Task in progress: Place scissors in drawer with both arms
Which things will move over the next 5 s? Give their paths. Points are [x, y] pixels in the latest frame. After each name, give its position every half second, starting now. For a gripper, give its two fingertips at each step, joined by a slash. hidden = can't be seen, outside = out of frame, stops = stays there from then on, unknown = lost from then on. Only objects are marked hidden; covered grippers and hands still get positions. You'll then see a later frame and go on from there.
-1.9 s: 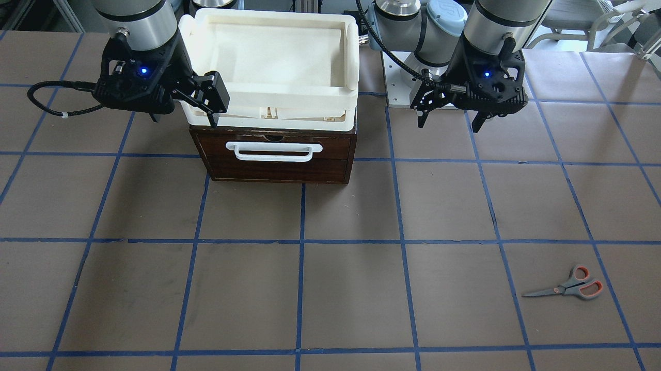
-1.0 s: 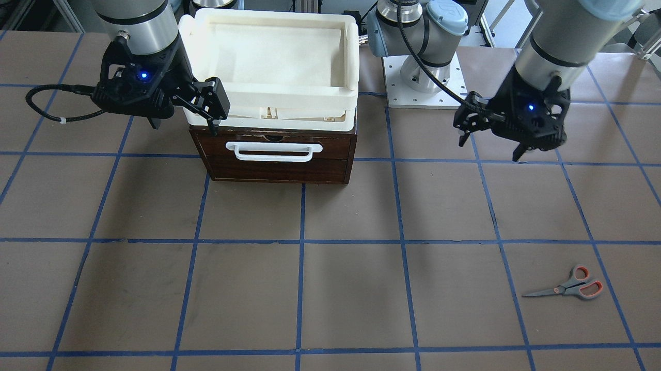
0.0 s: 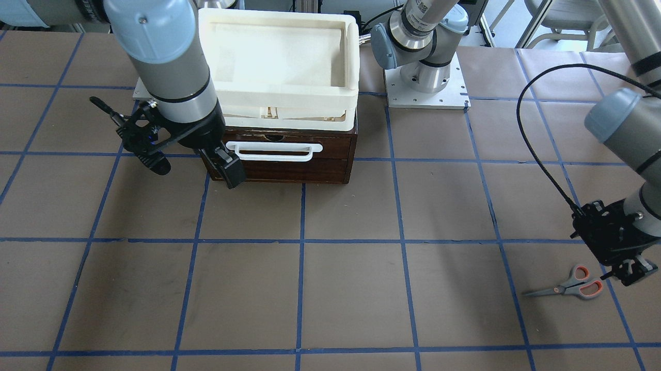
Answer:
scissors with orange-grey handles: [570, 285] [570, 285] [570, 285] [570, 285] [570, 285] [570, 286] [568, 286] [565, 278] [561, 270] [553, 260] [527, 239]
robot's left gripper: [600, 287]/[575, 248] [585, 321]/[575, 282] [580, 328]/[569, 290] [573, 315]/[559, 281] [571, 309]/[558, 278] [568, 307]/[557, 280] [566, 301]/[559, 286] [566, 297]/[561, 284] [569, 291]/[563, 278] [554, 270]/[549, 255] [499, 231]/[496, 216]
robot's right gripper: [235, 181]/[207, 146] [261, 195]/[246, 156] [261, 199]/[256, 159] [268, 196]/[267, 156] [267, 190]/[268, 150] [268, 188]/[269, 148] [267, 184]/[269, 145] stops

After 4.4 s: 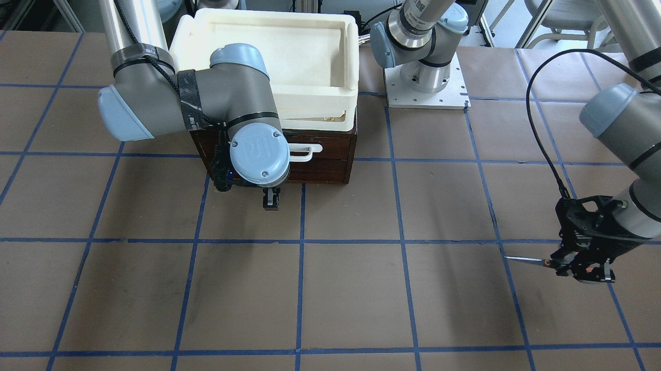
scissors with orange-grey handles: [559, 264] [532, 243] [506, 222] [480, 202] stops
wooden drawer with white handle: [275, 126] [275, 127] [275, 129] [275, 131] [275, 135] [274, 139] [274, 146] [274, 152] [274, 158] [272, 163] [271, 167]
robot's left gripper: [558, 275]/[552, 261] [514, 241]/[511, 226] [472, 213]/[470, 198] [470, 211]/[468, 196] stops
robot's right gripper: [269, 182]/[271, 144] [270, 181]/[272, 143] [272, 186]/[272, 148] [274, 192]/[272, 154] [275, 198]/[273, 160] [276, 205]/[273, 167] [277, 215]/[274, 176] [278, 224]/[275, 185] [277, 232]/[274, 192] [271, 237]/[268, 196] [271, 242]/[266, 201]

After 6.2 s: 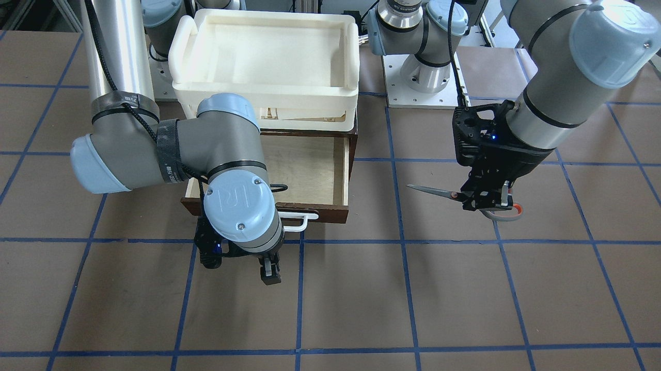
scissors with orange-grey handles: [474, 199] [474, 199] [474, 199] [467, 197] [434, 188] [370, 168] [327, 164] [306, 173] [295, 179] [290, 181] [287, 183]
robot's left gripper: [464, 209]/[462, 194] [464, 209]/[462, 194] [464, 209]/[462, 194] [462, 209]/[460, 194] [426, 197]/[424, 182] [358, 177]/[358, 163] [311, 173]/[313, 160] [296, 187]/[297, 173] [279, 188]/[280, 175] [275, 189]/[276, 177] [277, 192]/[278, 180]
robot's right gripper: [269, 255]/[264, 214] [269, 261]/[264, 219] [267, 262]/[261, 220] [265, 256]/[259, 213] [256, 236]/[238, 195] [215, 212]/[178, 179] [188, 178]/[135, 159] [167, 157]/[106, 148] [165, 143]/[102, 136] [162, 138]/[99, 132] [166, 133]/[102, 130]

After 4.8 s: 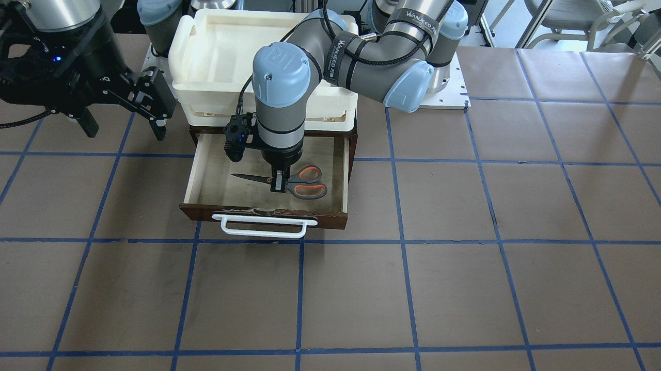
robot's left gripper: [276, 192]/[278, 179] [277, 192]/[278, 180] [278, 192]/[280, 180] [279, 191]/[280, 179] [278, 198]/[280, 170] [275, 201]/[278, 165] [288, 201]/[285, 160] [362, 195]/[336, 153] [475, 182]/[420, 164] [473, 143]/[420, 140] [463, 129]/[412, 125]
robot's right gripper: [162, 136]/[98, 131] [175, 125]/[112, 126] [183, 112]/[123, 117] [182, 108]/[124, 112] [183, 108]/[124, 111] [183, 109]/[124, 111] [182, 109]/[124, 112] [182, 108]/[123, 110] [184, 109]/[126, 108] [174, 109]/[115, 105] [178, 105]/[119, 103]

